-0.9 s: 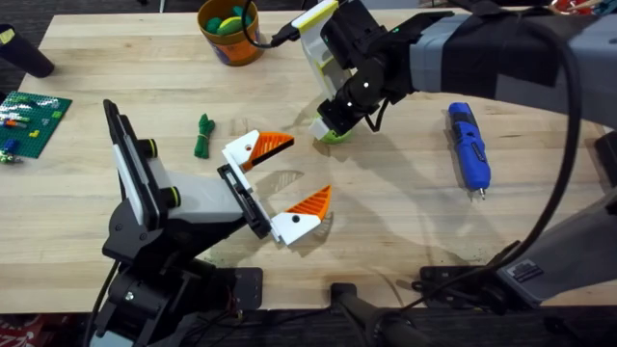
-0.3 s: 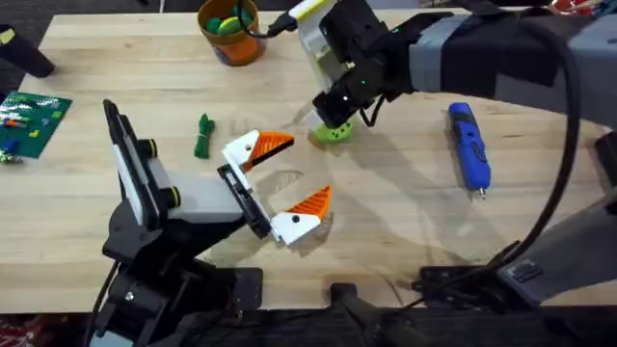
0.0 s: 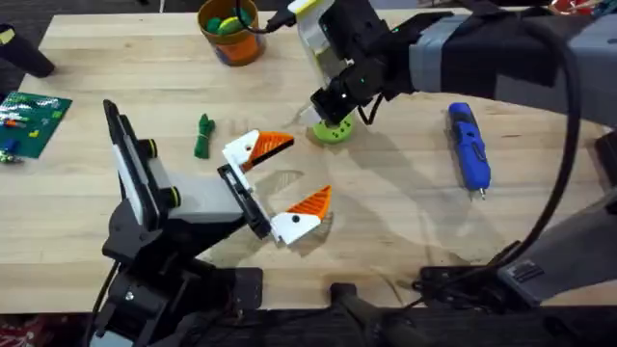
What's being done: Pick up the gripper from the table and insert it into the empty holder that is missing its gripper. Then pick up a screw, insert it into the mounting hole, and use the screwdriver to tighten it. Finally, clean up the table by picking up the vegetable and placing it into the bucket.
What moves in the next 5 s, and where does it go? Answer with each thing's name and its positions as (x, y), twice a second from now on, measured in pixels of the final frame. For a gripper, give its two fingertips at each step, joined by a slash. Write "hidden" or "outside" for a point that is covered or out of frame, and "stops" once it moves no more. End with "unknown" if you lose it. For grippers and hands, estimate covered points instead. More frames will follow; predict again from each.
right gripper: (308, 121)/(336, 100) (310, 123)/(335, 105) (320, 118)/(327, 112) (320, 118)/(327, 112) (319, 118)/(328, 111) (319, 113)/(326, 107) (308, 130)/(338, 104) (317, 126)/(332, 112) (316, 125)/(332, 111) (315, 124)/(331, 111) (318, 120)/(327, 112)

